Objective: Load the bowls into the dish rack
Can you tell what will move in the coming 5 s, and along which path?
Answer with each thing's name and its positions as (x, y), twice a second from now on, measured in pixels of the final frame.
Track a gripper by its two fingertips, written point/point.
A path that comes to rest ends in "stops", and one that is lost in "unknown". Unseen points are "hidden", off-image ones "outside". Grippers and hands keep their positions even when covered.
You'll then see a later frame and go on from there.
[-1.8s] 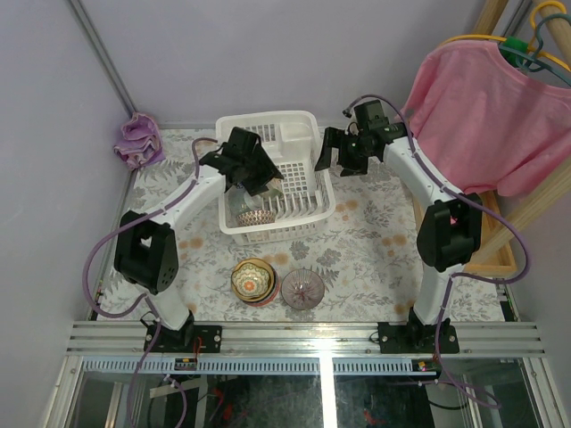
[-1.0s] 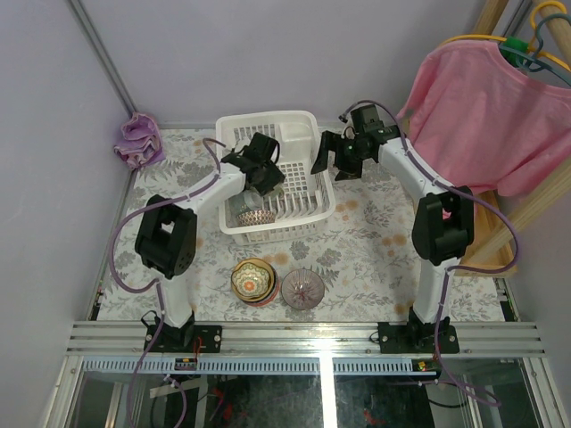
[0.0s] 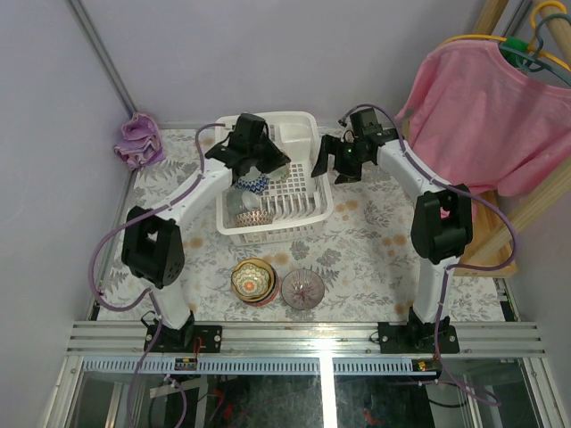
white bowl with orange flower: (275, 168) (289, 179) (292, 191) (284, 190) (289, 190) (298, 194) (297, 196) (295, 198) (294, 197) (293, 198) (289, 199)
robot's left gripper: (285, 160)/(287, 159) (290, 173)/(291, 172) (287, 183)/(287, 181) (282, 179)/(282, 178) (290, 191)/(291, 190) (297, 192)/(298, 191) (295, 196)/(296, 195) (293, 199)/(294, 198) (292, 199)/(293, 198) (290, 200)/(293, 199) (289, 205)/(291, 203)
robot's right gripper: (313, 175)/(335, 181) (319, 173)/(343, 178) (321, 173)/(344, 179) (317, 170)/(340, 176) (314, 169)/(337, 174) (314, 169)/(336, 174) (313, 171)/(335, 177) (301, 176)/(323, 177) (308, 177)/(329, 178) (311, 179)/(328, 181) (304, 162)/(321, 163)

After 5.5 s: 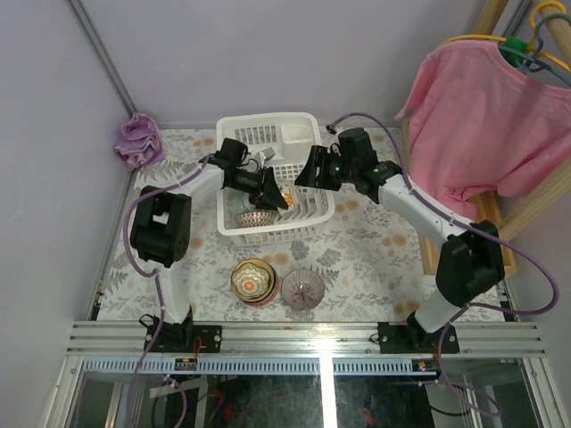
robot's left gripper: (285, 210)/(289, 207) (276, 214)/(283, 211) (271, 215)/(280, 212) (263, 211)/(275, 208) (258, 196)/(271, 193) (256, 195)/(269, 191) (259, 198)/(274, 195) (262, 238)/(291, 242) (295, 283)/(327, 299) (311, 288)/(339, 305) (286, 274)/(313, 284)
robot's right gripper: (295, 182)/(310, 184) (292, 192)/(306, 195) (286, 193)/(299, 195) (285, 196)/(299, 197) (284, 199)/(296, 200) (284, 205)/(296, 205) (291, 185)/(309, 185) (334, 202)/(353, 202) (355, 226)/(374, 228) (366, 228)/(386, 231) (365, 230)/(384, 232)

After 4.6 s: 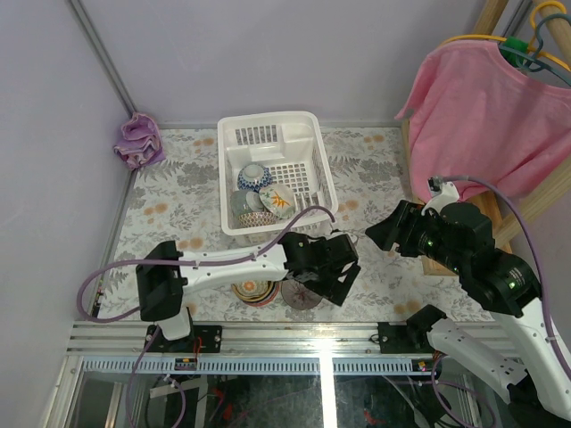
small scalloped patterned bowl: (251, 280) (251, 280) (251, 280) (251, 280) (251, 280) (252, 279) (257, 270) (266, 258) (289, 252) (309, 248) (314, 247)
robot's left gripper: (313, 285)/(341, 302) (267, 275)/(296, 283) (256, 281)/(287, 288) (230, 279)/(251, 279) (227, 276)/(239, 276) (233, 275)/(235, 275) (237, 263)/(239, 263) (243, 252)/(246, 252) (275, 245)/(277, 245) (290, 244)/(292, 244) (291, 244)/(312, 247)
robot's right gripper: (366, 228)/(386, 231) (363, 230)/(383, 232) (358, 232)/(377, 234) (354, 234)/(373, 236) (354, 234)/(373, 236) (354, 234)/(373, 236) (352, 235)/(370, 237) (340, 236)/(357, 237) (318, 243)/(333, 245) (315, 245)/(322, 245) (325, 241)/(328, 241)

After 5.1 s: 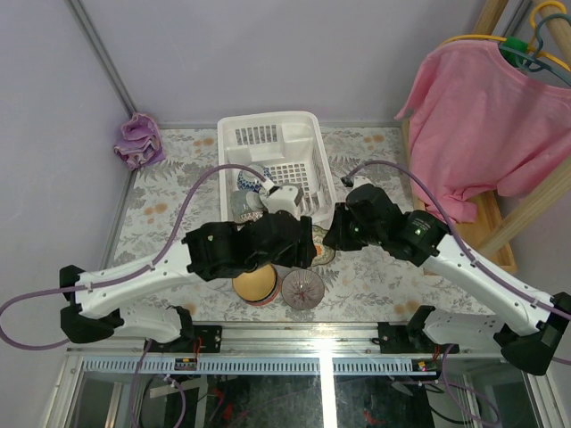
small scalloped patterned bowl: (315, 246) (312, 243) (309, 241) (309, 244) (309, 246) (309, 250) hidden (304, 146) (306, 141) (294, 149) (297, 163)
robot's left gripper: (295, 247)/(316, 251) (307, 265)/(325, 280) (313, 263)/(331, 282) (316, 248)/(334, 268) (328, 264)/(330, 267) (324, 254)/(326, 256) (309, 198)/(311, 199) (311, 122)/(311, 121) (306, 123)/(306, 121) (293, 131)/(294, 129) (298, 152)/(299, 150)
robot's right gripper: (325, 240)/(328, 240) (322, 236)/(325, 236) (324, 238)/(326, 238) (321, 242)/(324, 242) (322, 242)/(324, 242) (314, 236)/(335, 235) (348, 212)/(380, 216) (360, 186)/(393, 190) (349, 172)/(380, 178) (344, 176)/(373, 184) (340, 182)/(368, 192)

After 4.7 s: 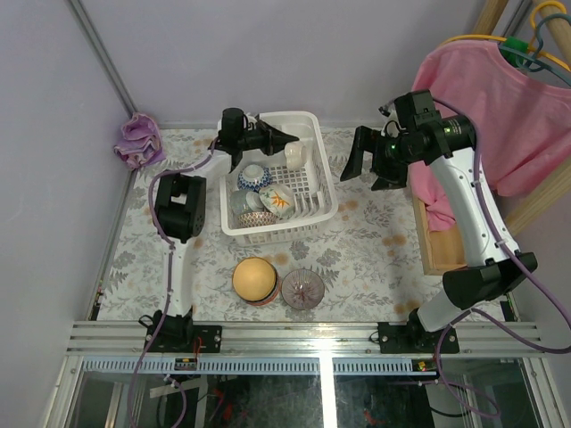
small scalloped patterned bowl: (295, 155) (298, 169) (299, 171) (298, 173) (295, 175) (292, 175) (289, 173) (286, 174) (281, 176) stops
robot's left gripper: (296, 138)/(296, 136) (299, 154)/(300, 152) (301, 155)/(301, 153) (301, 163)/(302, 160) (295, 171)/(299, 161) (279, 165)/(286, 150) (276, 164)/(285, 150) (268, 161)/(280, 149) (257, 135)/(273, 125) (251, 171)/(284, 163) (254, 259)/(292, 256)
robot's right gripper: (342, 178)/(372, 187) (338, 182)/(366, 192) (336, 181)/(363, 192) (336, 181)/(363, 192) (335, 181)/(362, 192) (335, 184)/(362, 195) (337, 189)/(364, 200) (339, 193)/(366, 204) (341, 197)/(368, 207) (344, 201)/(370, 212) (345, 204)/(372, 215)

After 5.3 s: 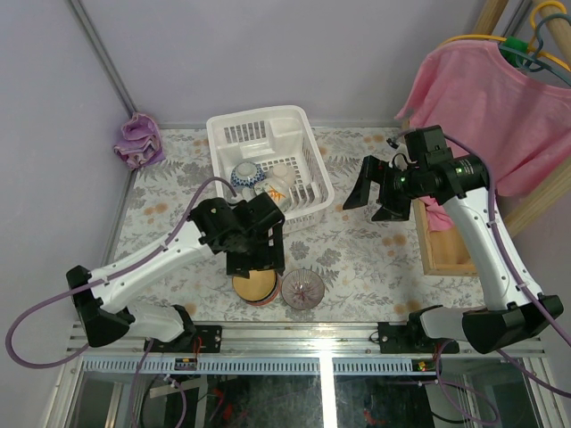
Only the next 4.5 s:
purple striped bowl: (302, 289) (302, 289) (302, 289) (302, 289) (302, 289) (300, 287) (317, 272) (312, 217) (314, 180) (316, 166)
robot's left gripper: (251, 275)/(282, 272) (269, 274)/(279, 273) (265, 275)/(282, 275) (302, 277)/(324, 281) (304, 294)/(324, 304) (315, 300)/(322, 304) (331, 285)/(333, 286) (339, 217)/(341, 218) (338, 175)/(339, 175) (310, 163)/(311, 162)
robot's right gripper: (345, 206)/(372, 217) (346, 207)/(373, 218) (347, 212)/(374, 222) (350, 216)/(378, 225) (360, 215)/(388, 223) (361, 216)/(390, 224) (359, 214)/(388, 223) (363, 182)/(392, 191) (365, 172)/(396, 181) (362, 182)/(393, 190)

